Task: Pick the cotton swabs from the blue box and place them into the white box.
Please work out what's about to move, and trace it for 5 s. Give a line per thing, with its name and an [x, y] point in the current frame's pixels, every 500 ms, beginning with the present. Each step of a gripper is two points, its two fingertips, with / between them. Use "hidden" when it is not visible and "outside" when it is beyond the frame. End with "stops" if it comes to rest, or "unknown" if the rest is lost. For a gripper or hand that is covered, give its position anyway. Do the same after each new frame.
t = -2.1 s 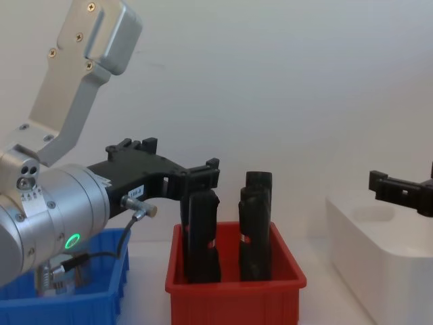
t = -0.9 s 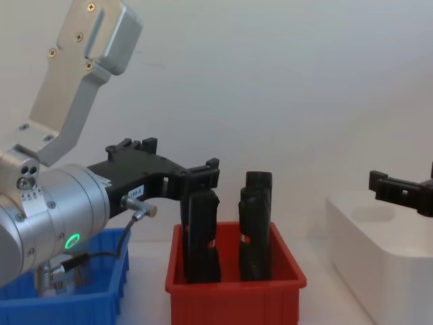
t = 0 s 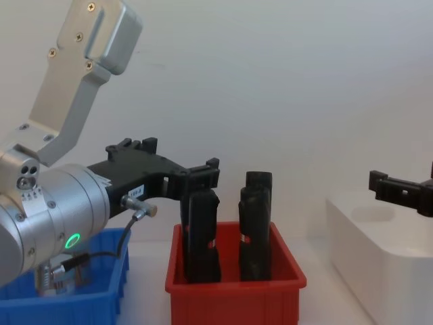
cotton swab jar with teal lid: [55, 279] [55, 279] [55, 279] [55, 279] [55, 279] [55, 279] [54, 279] [53, 278] [64, 258] [89, 222] [137, 169]
left gripper: [214, 168]/[151, 146] [204, 169]/[144, 148] [168, 181]/[110, 165] [124, 201]/[66, 189] [96, 229]/[39, 220] [85, 250]/[31, 242] [81, 258]/[33, 251] [76, 262]/[41, 257] [86, 238]/[55, 234] [110, 191]/[80, 188] [159, 139]/[127, 136]

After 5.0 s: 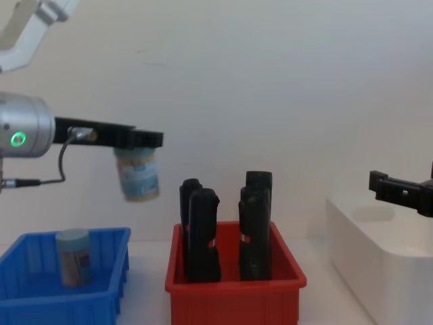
cotton swab jar with teal lid: [137, 169] [176, 147] [192, 136] [197, 134] stops
left gripper: [159, 139]/[127, 136] [200, 115]/[167, 112] [217, 104]/[184, 101] [223, 100]/[189, 98] stops
right gripper: [374, 180]/[432, 170] [374, 180]/[432, 170] [370, 181]/[429, 170] [342, 181]/[401, 166] [295, 178]/[350, 159] [272, 173]/[326, 152] [249, 167]/[303, 146] [230, 163]/[282, 140] [217, 160]/[268, 138] [204, 157]/[253, 135] [189, 158]/[237, 136]

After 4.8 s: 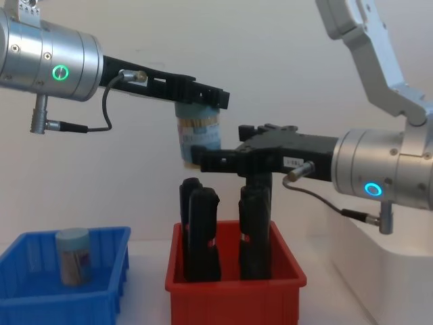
cotton swab jar with teal lid: [199, 133] [199, 133] [199, 133] [199, 133] [199, 133] [199, 133] [199, 133] [198, 132] [196, 127] [195, 121] [202, 122]
left gripper: [225, 100]/[191, 97] [225, 100]/[191, 97] [225, 100]/[191, 97] [225, 100]/[191, 97] [225, 100]/[191, 97] [225, 100]/[191, 97] [225, 100]/[191, 97] [225, 100]/[190, 97] [227, 100]/[184, 96] [231, 100]/[177, 94] [231, 100]/[175, 93]
right gripper: [196, 155]/[244, 133] [182, 161]/[231, 139] [181, 159]/[231, 137] [178, 153]/[230, 133] [178, 152]/[230, 132] [178, 155]/[231, 136] [179, 156]/[230, 138] [181, 152]/[225, 138] [180, 146]/[219, 134] [178, 141]/[217, 130] [186, 142]/[225, 131]

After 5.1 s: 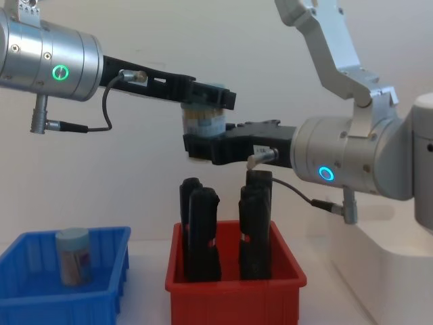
cotton swab jar with teal lid: [204, 123] [223, 131] [256, 139] [310, 136] [381, 148] [430, 183] [427, 226] hidden hidden hidden hidden
left gripper: [231, 100]/[175, 93] [232, 100]/[175, 93] [231, 100]/[175, 93] [231, 100]/[175, 93] [231, 100]/[175, 93] [231, 100]/[175, 93] [231, 100]/[175, 93] [231, 101]/[174, 94] [230, 107]/[173, 99] [225, 133]/[167, 119] [218, 156]/[161, 135]
right gripper: [188, 142]/[227, 131] [210, 151]/[248, 140] [241, 157]/[279, 146] [294, 155]/[334, 145] [363, 165]/[398, 156] [412, 190]/[432, 182] [409, 201]/[432, 194] [404, 198]/[432, 191] [403, 193]/[432, 186] [395, 191]/[432, 183] [385, 188]/[432, 178]

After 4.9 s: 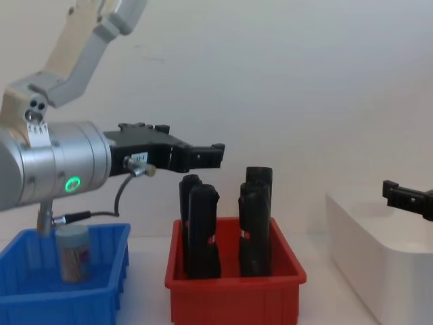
left gripper: [219, 154]/[163, 133] [214, 167]/[153, 144] stops
right gripper: [387, 189]/[432, 180] [376, 182]/[432, 172] [375, 181]/[432, 171] [374, 180]/[432, 170] [373, 181]/[432, 170] [369, 181]/[430, 170] [340, 179]/[393, 167] [302, 181]/[348, 168] [279, 187]/[321, 173] [256, 193]/[294, 179] [237, 197]/[274, 186]

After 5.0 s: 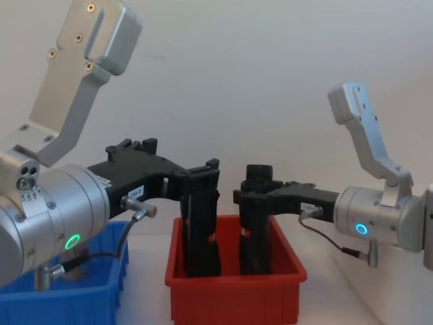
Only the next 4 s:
black garbage bag roll: [255, 231] [253, 231] [257, 230] [257, 195] [277, 172] [311, 157] [344, 142] [368, 169] [386, 224]
right gripper: [237, 197]/[274, 186] [241, 201]/[267, 192] [248, 200]/[270, 191] [251, 169]/[274, 159] [273, 145]/[297, 135] [307, 128]/[332, 118] [340, 110]/[366, 100] [373, 106]/[400, 99] [406, 112]/[432, 108]

